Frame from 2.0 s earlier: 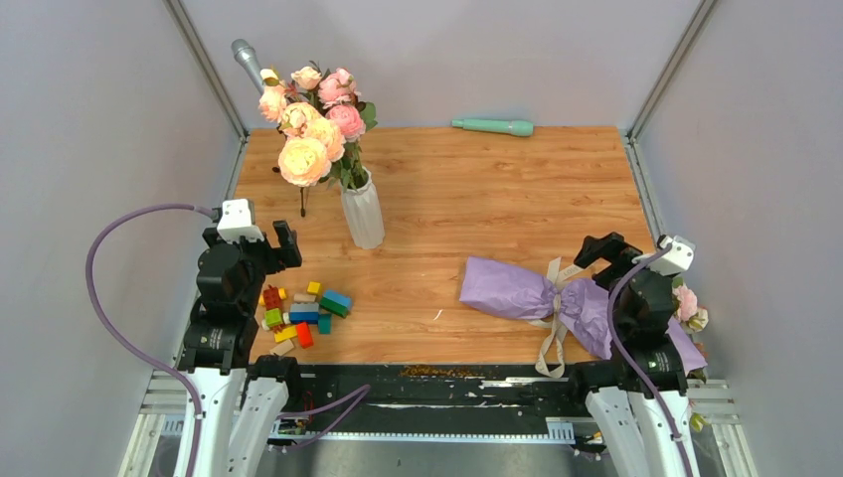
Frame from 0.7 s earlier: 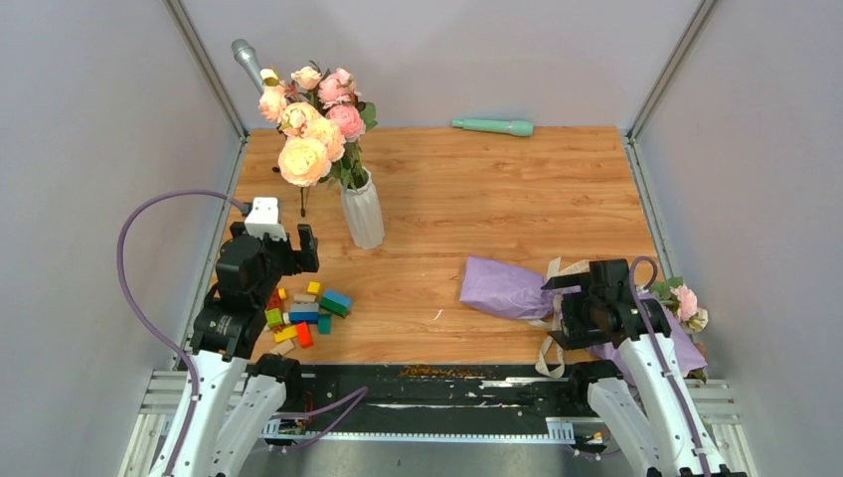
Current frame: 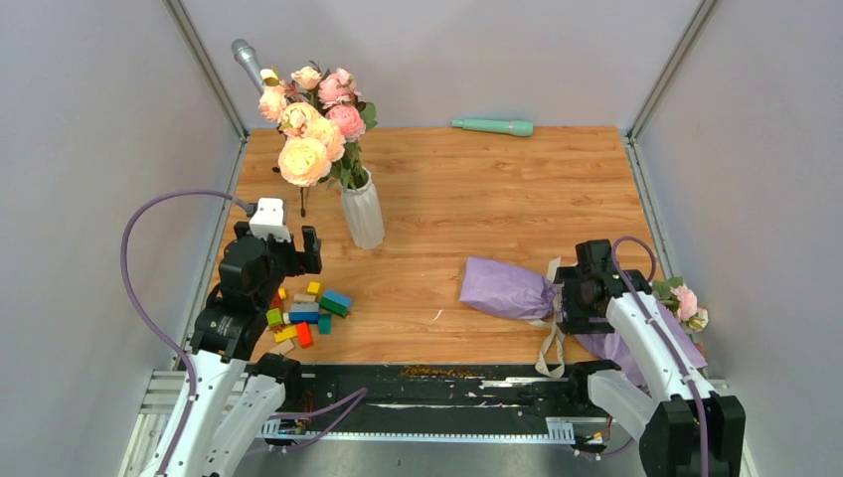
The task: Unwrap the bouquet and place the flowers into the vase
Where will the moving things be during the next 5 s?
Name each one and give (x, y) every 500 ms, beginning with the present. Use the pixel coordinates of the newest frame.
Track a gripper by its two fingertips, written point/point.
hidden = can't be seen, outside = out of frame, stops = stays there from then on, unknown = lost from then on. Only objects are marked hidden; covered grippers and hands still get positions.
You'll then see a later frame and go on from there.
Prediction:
bouquet wrapped in purple paper: (589, 311) (588, 304) (580, 279) (562, 243) (543, 224) (529, 211) (529, 208) (528, 194) (527, 164) (521, 153) (509, 155)
cream ribbon: (555, 316) (555, 312) (549, 295) (534, 270) (519, 253) (508, 241) (508, 240) (502, 233) (479, 220) (472, 218) (468, 227)
robot's left gripper: (277, 237)/(319, 240) (279, 237)/(320, 241) (280, 237)/(321, 241) (283, 237)/(324, 242) (285, 239)/(326, 244) (285, 239)/(326, 244) (295, 251)/(334, 257) (327, 259)/(358, 264) (401, 272)/(426, 286) (462, 258)/(485, 275) (478, 250)/(498, 270)
robot's right gripper: (557, 285)/(561, 323) (555, 280)/(560, 312) (546, 275)/(549, 282) (514, 243)/(520, 247) (491, 236)/(518, 237) (497, 236)/(522, 237) (506, 236)/(509, 236) (507, 225)/(510, 225) (502, 211)/(504, 211) (496, 210)/(497, 210) (490, 218)/(490, 217)

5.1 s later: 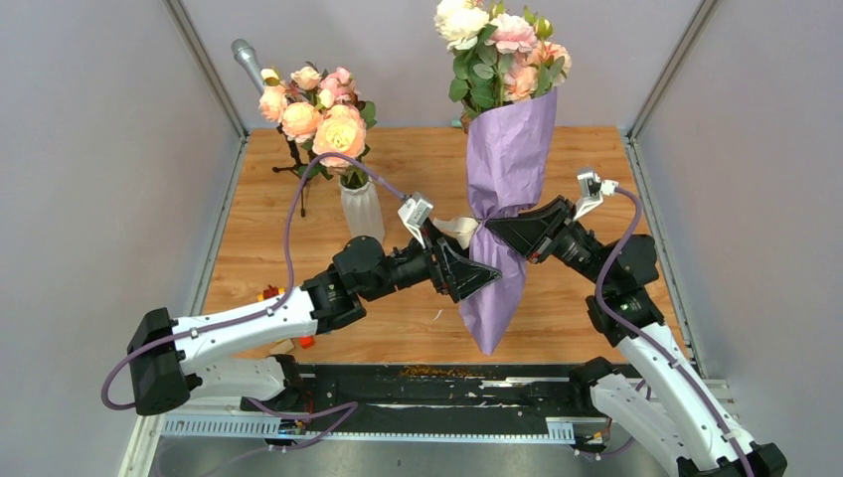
bouquet wrapped in purple paper: (506, 156) (506, 155) (502, 153) (487, 158) (468, 164) (455, 171) (463, 186) (472, 207) (483, 232) (493, 237) (495, 237)
cream ribbon: (468, 229) (470, 229) (474, 229) (455, 231) (432, 232) (415, 235) (421, 242) (431, 248) (449, 255) (468, 266) (472, 270)
robot's left gripper: (482, 250)/(500, 271) (493, 250)/(510, 270) (502, 257)/(503, 257) (485, 248)/(485, 248) (447, 242)/(447, 242) (432, 254)/(432, 254) (433, 261)/(433, 261) (444, 270)/(444, 270) (451, 270)/(471, 279) (465, 267)/(497, 284) (434, 291)/(463, 312)
robot's right gripper: (488, 219)/(489, 218) (488, 220)/(488, 218) (487, 220)/(488, 219) (497, 221)/(523, 204) (518, 212)/(552, 207) (523, 216)/(558, 217) (521, 219)/(556, 222) (524, 223)/(560, 228) (528, 230)/(563, 235) (531, 237)/(567, 243) (507, 281)/(534, 293)

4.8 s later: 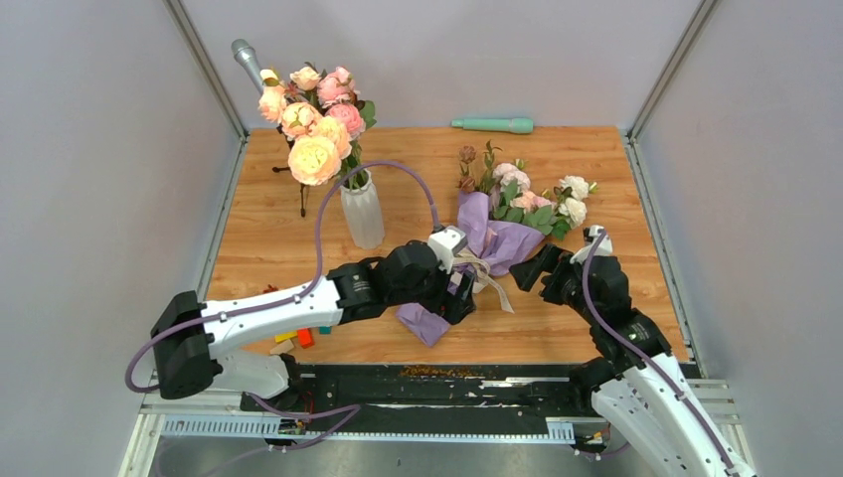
bouquet wrapped in purple paper: (495, 237) (495, 237) (489, 224) (482, 210) stops
cream ribbon: (474, 270) (466, 269) (474, 256) (482, 243) (485, 236) (480, 237) stops
robot's left gripper: (445, 286)/(475, 307) (411, 294)/(442, 310) (420, 301)/(440, 312) (451, 291)/(466, 299) (448, 272)/(476, 290) (430, 266)/(456, 291) (428, 247)/(452, 278) (410, 249)/(436, 279) stops
robot's right gripper: (512, 268)/(542, 278) (504, 277)/(528, 292) (506, 256)/(512, 259) (500, 217)/(502, 218) (504, 206)/(515, 211) (518, 225)/(535, 234) (510, 250)/(522, 267) (514, 238)/(522, 256) (513, 234)/(520, 249) (520, 237)/(521, 239) (522, 234)/(523, 236)

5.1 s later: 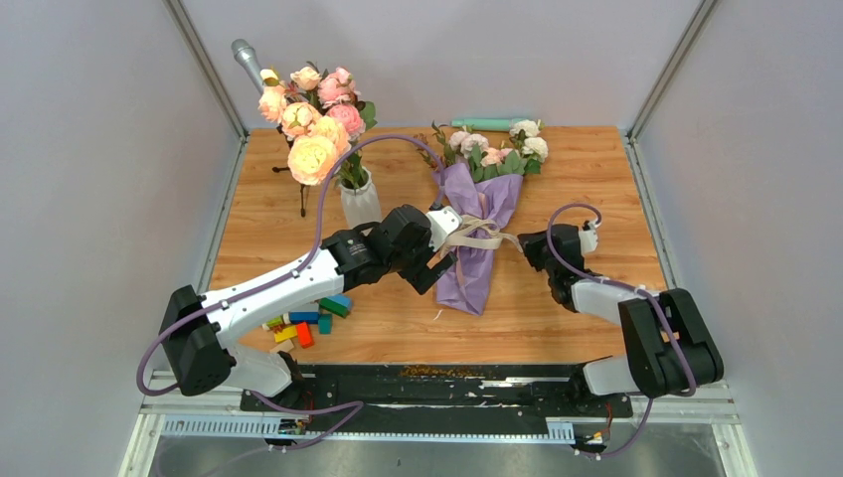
bouquet wrapped in purple paper: (479, 207) (479, 207) (479, 207) (479, 207) (479, 207) (479, 207) (482, 208) (487, 210) (494, 213) stops
cream ribbon: (474, 237) (473, 237) (473, 237) (473, 237) (473, 237) (474, 236) (479, 237) (486, 239) (498, 242) (507, 245) (508, 245)
robot's left gripper: (408, 246)/(435, 275) (408, 245)/(434, 275) (408, 245)/(434, 275) (408, 245)/(435, 275) (409, 245)/(435, 275) (410, 246)/(436, 277) (424, 248)/(452, 275) (447, 250)/(478, 267) (454, 256)/(482, 274) (459, 264)/(475, 277) (470, 262)/(482, 270)
robot's right gripper: (520, 235)/(521, 239) (505, 237)/(510, 249) (509, 232)/(513, 244) (513, 227)/(517, 238) (508, 238)/(511, 248) (512, 234)/(513, 235) (520, 230)/(521, 231) (524, 239)/(525, 240) (536, 243)/(537, 244) (551, 239)/(552, 240) (548, 239)/(549, 240)

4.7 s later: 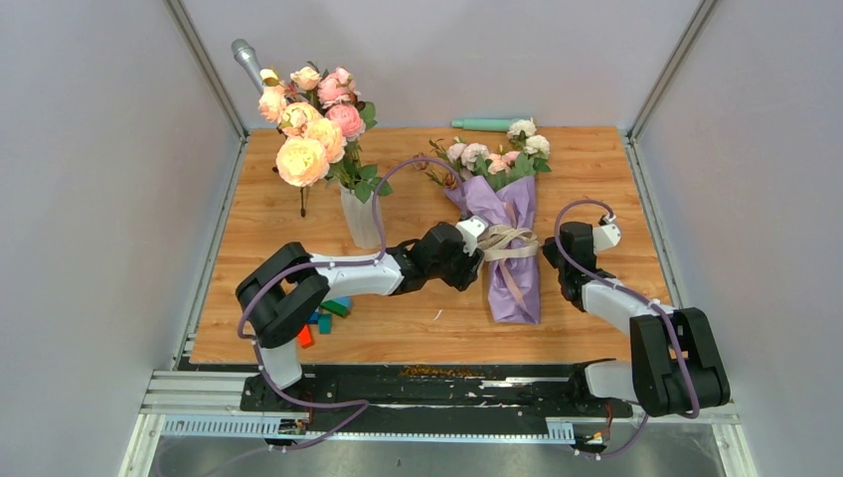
robot's left gripper: (463, 266)/(477, 277) (471, 262)/(482, 269) (475, 261)/(483, 264) (478, 264)/(478, 264) (476, 262)/(476, 262) (468, 262)/(468, 262) (461, 262)/(461, 262) (458, 259)/(458, 259) (460, 263)/(460, 263) (459, 268)/(459, 268) (447, 260)/(447, 260)
robot's right gripper: (549, 240)/(550, 240) (550, 240)/(551, 241) (551, 240)/(552, 241) (552, 240)/(552, 241) (552, 239)/(553, 240) (554, 240)/(554, 240) (560, 243)/(561, 244) (564, 243)/(564, 244) (563, 243)/(564, 244) (566, 243)/(567, 244) (578, 244)/(579, 244)

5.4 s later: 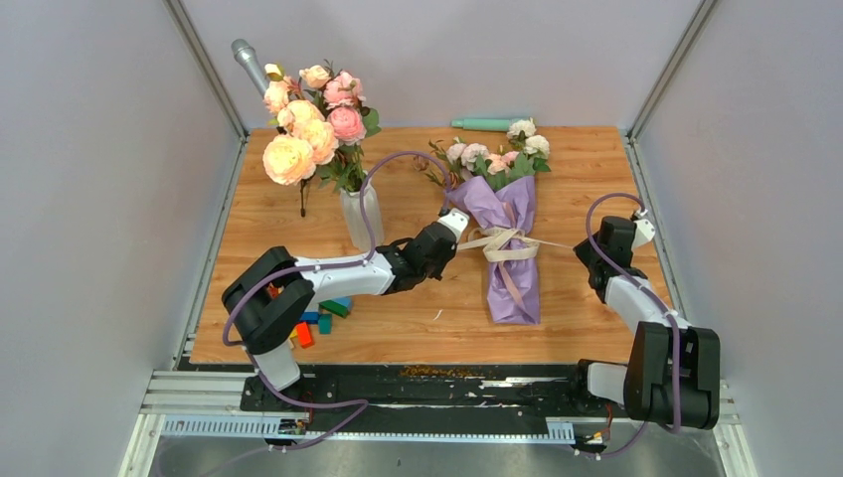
robot's left gripper: (437, 257)/(437, 257) (426, 260)/(426, 260) (416, 254)/(416, 254) (407, 255)/(407, 255) (401, 252)/(401, 252) (397, 256)/(397, 256) (390, 257)/(390, 257) (390, 252)/(390, 252) (393, 242)/(393, 242) (404, 219)/(404, 219) (414, 207)/(414, 207)
robot's right gripper: (583, 244)/(583, 245) (593, 250)/(594, 251) (608, 260)/(608, 261) (625, 267)/(626, 268) (639, 275)/(640, 276) (650, 283)/(651, 284) (656, 288)/(656, 289) (659, 291)/(659, 292) (659, 298)/(659, 299) (655, 304)/(655, 305) (658, 305)/(658, 306)

